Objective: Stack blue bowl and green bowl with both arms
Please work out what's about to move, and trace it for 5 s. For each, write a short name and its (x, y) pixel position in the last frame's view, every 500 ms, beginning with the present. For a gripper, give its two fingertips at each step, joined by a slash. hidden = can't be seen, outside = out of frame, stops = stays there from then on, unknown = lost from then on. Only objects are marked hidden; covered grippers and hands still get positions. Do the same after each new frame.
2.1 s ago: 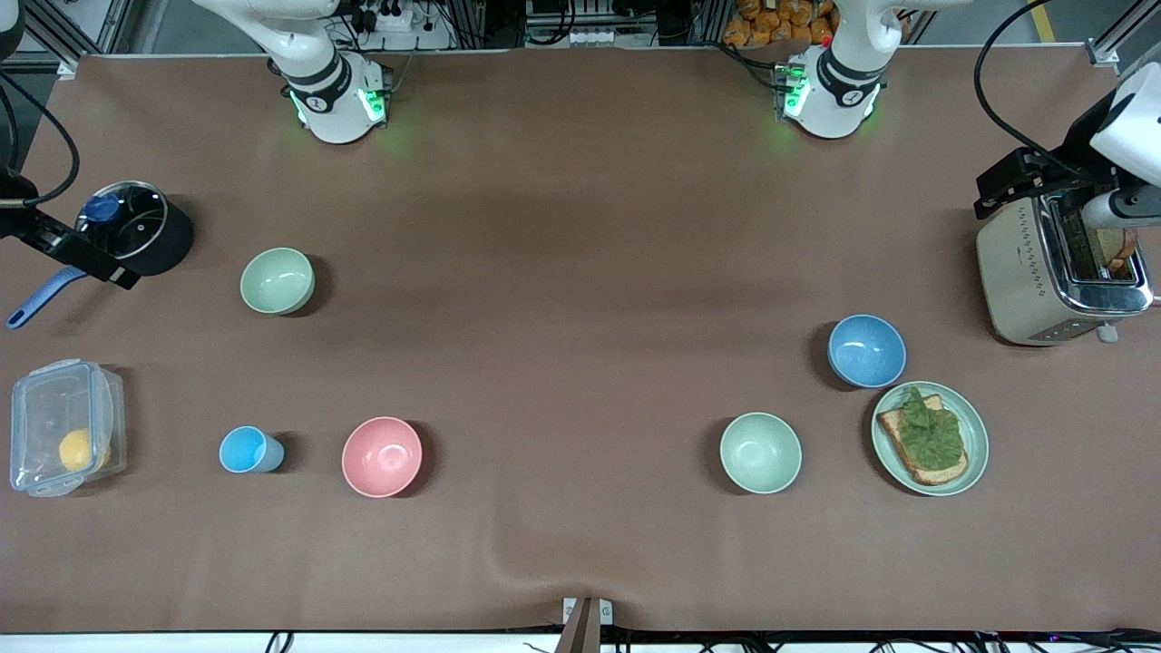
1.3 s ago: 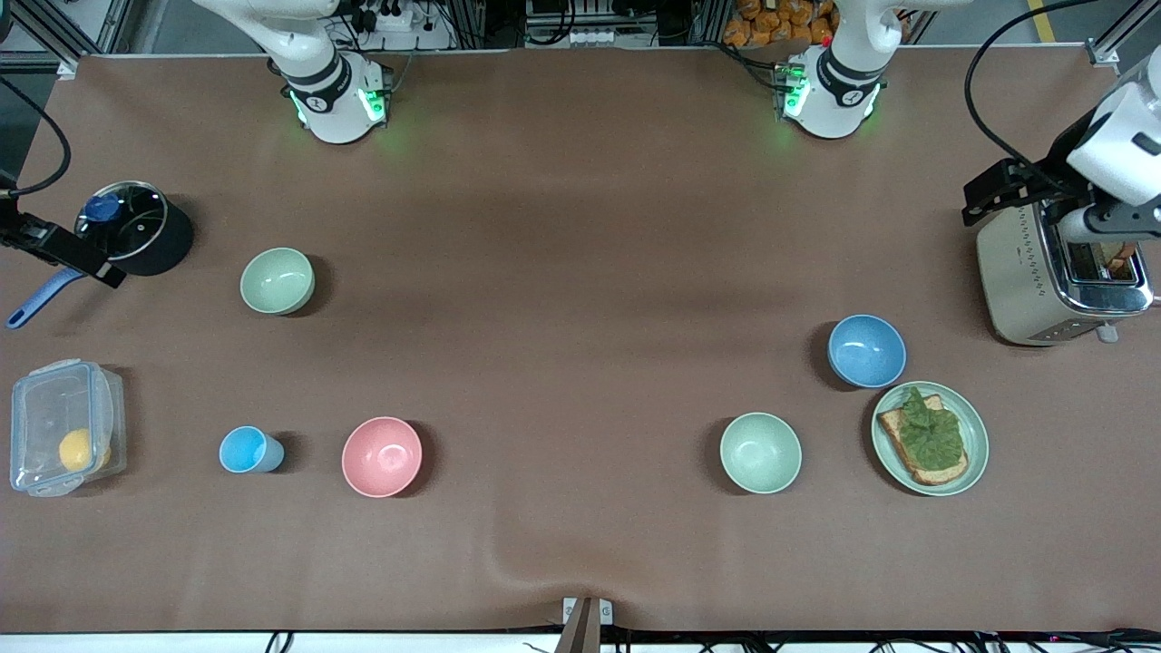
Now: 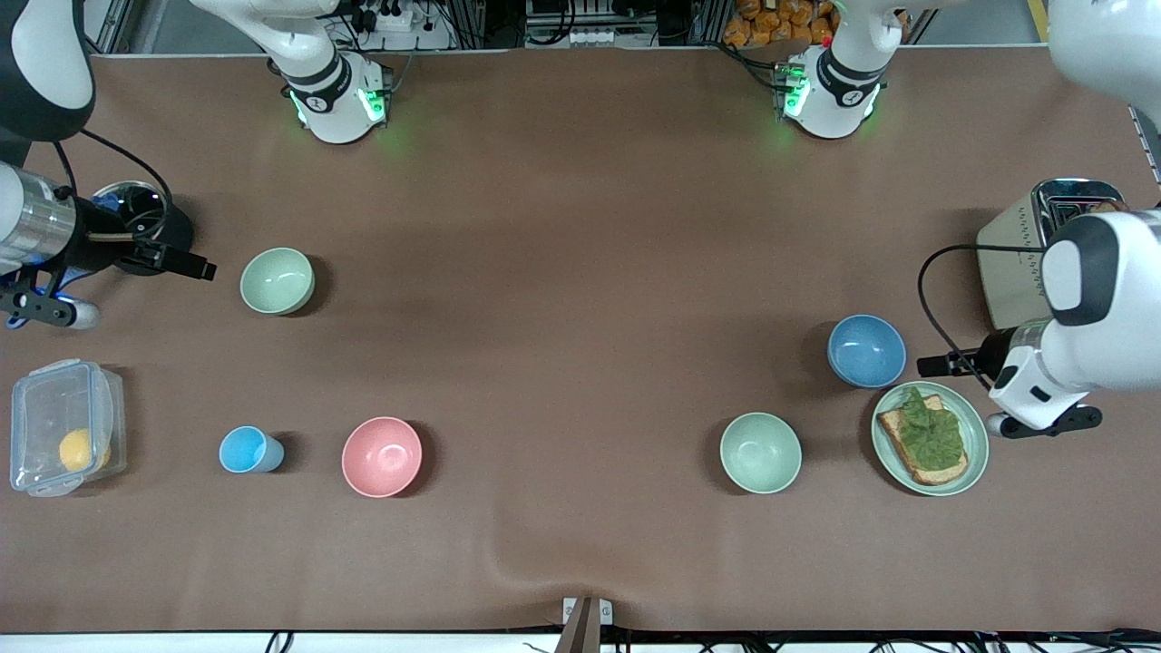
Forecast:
green bowl: (278, 281) (278, 281) (278, 281) (278, 281) (278, 281) (278, 281) (279, 277) (280, 270) (317, 265) (390, 262) (462, 259)
blue bowl: (865, 350) (865, 350) (865, 350) (865, 350) (865, 350) (869, 360) (857, 367) (830, 365) stops
robot's left gripper: (922, 367)/(977, 359) (904, 379)/(955, 371) (887, 378)/(935, 370) (873, 365)/(919, 358) (874, 363)/(913, 357) (891, 362)/(897, 362) (902, 362)/(904, 362) (861, 363)/(864, 362) (842, 360)/(845, 360) (852, 362)/(855, 362) (853, 363)/(856, 362)
robot's right gripper: (154, 257)/(211, 273) (146, 259)/(202, 270) (142, 272)/(194, 277) (159, 279)/(206, 284) (191, 276)/(235, 277) (208, 274)/(249, 275) (225, 269)/(249, 272) (243, 271)/(256, 273) (255, 256)/(257, 256) (311, 242)/(313, 242) (427, 232)/(429, 233)

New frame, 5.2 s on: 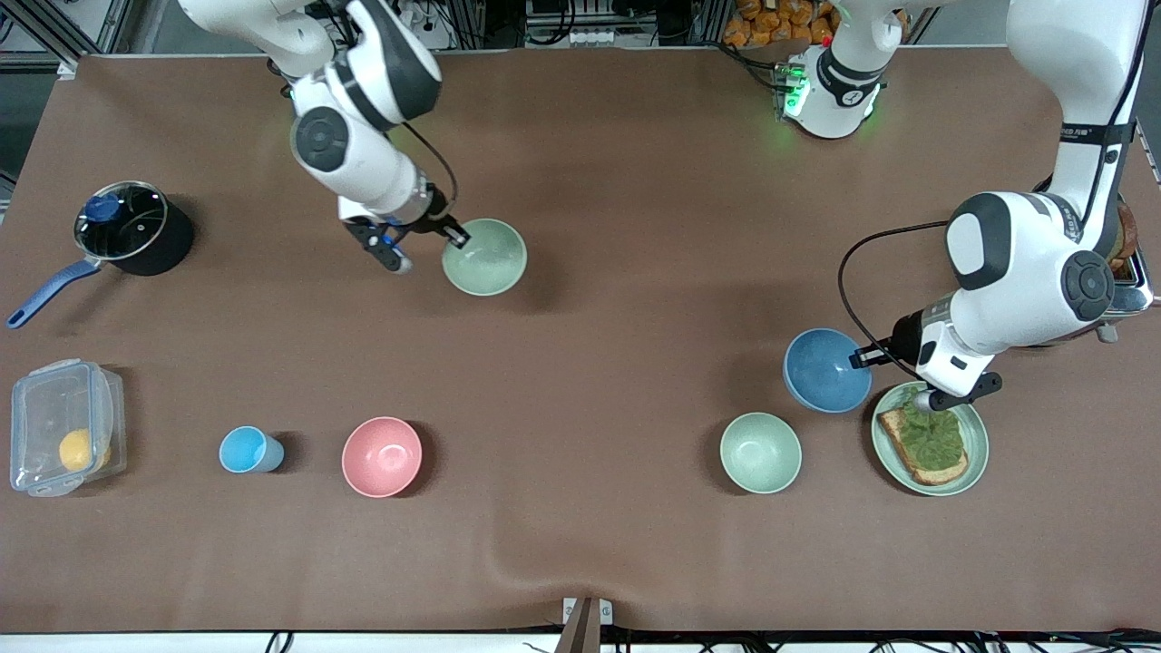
green bowl: (484, 258) (521, 268) (557, 279) (575, 285) (575, 285) (575, 285) (575, 285) (575, 285) (575, 285) (575, 285) hidden
blue bowl: (827, 370) (828, 370) (829, 370) (825, 369) (792, 356) (707, 321) (639, 285) (604, 275) (580, 278) (576, 279) (586, 282)
robot's left gripper: (854, 363)/(856, 362) (855, 363)/(857, 362) (855, 363)/(857, 362) (854, 362)/(856, 361) (823, 355)/(825, 354) (737, 319)/(739, 319) (671, 281)/(674, 281) (633, 272)/(635, 271) (606, 270)/(608, 270) (603, 274)/(605, 273) (604, 283)/(611, 281)
robot's right gripper: (460, 235)/(462, 237) (528, 252)/(530, 254) (559, 260)/(560, 262) (556, 257)/(565, 270) (548, 235)/(569, 272) (530, 241)/(548, 286) (517, 274)/(521, 322) (520, 293)/(517, 340) (532, 294)/(530, 340) (541, 288)/(539, 332) (542, 286)/(541, 331)

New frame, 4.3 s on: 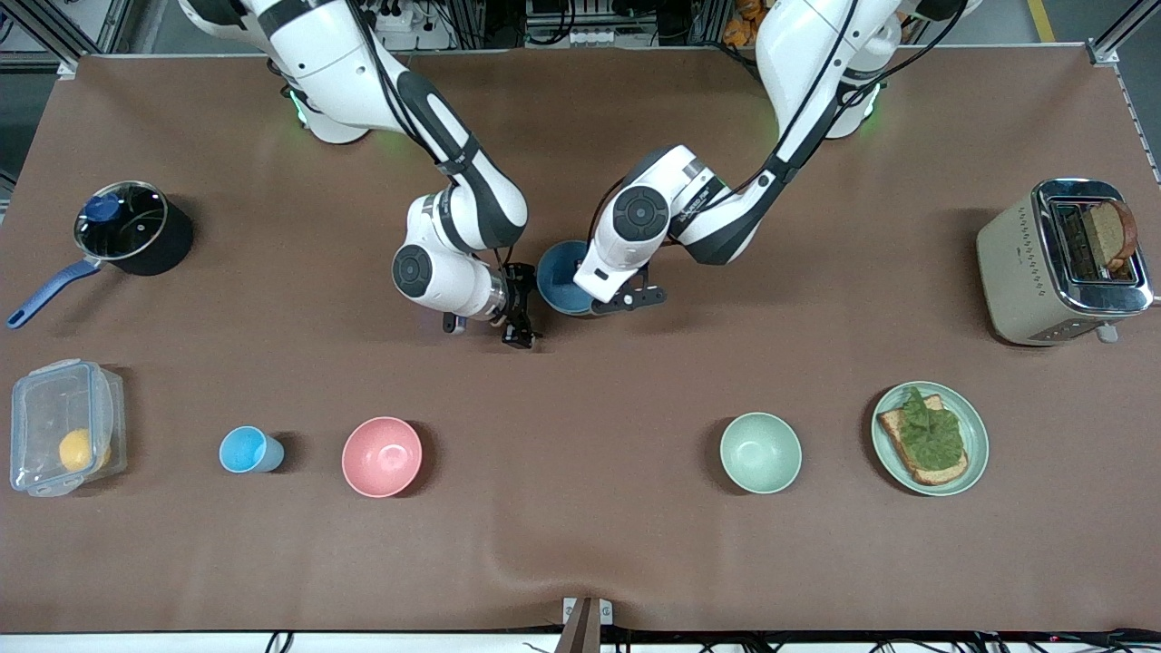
blue bowl: (573, 278) (583, 281) (593, 285) stops
robot's left gripper: (603, 273)/(606, 272) (603, 280)/(607, 280) (600, 278)/(625, 272) (592, 269)/(640, 257) (649, 327)/(698, 304) (714, 357)/(766, 331) (815, 328)/(878, 310) (930, 261)/(1003, 251) (970, 218)/(1049, 216) (968, 215)/(1047, 214) (956, 214)/(1034, 216)
robot's right gripper: (540, 289)/(538, 334) (542, 286)/(541, 331) (543, 286)/(542, 331) (543, 286)/(542, 331) (536, 280)/(536, 326) (458, 260)/(463, 311) (388, 256)/(394, 311) (285, 259)/(301, 315) (191, 273)/(217, 327) (176, 265)/(219, 311) (130, 251)/(182, 287)

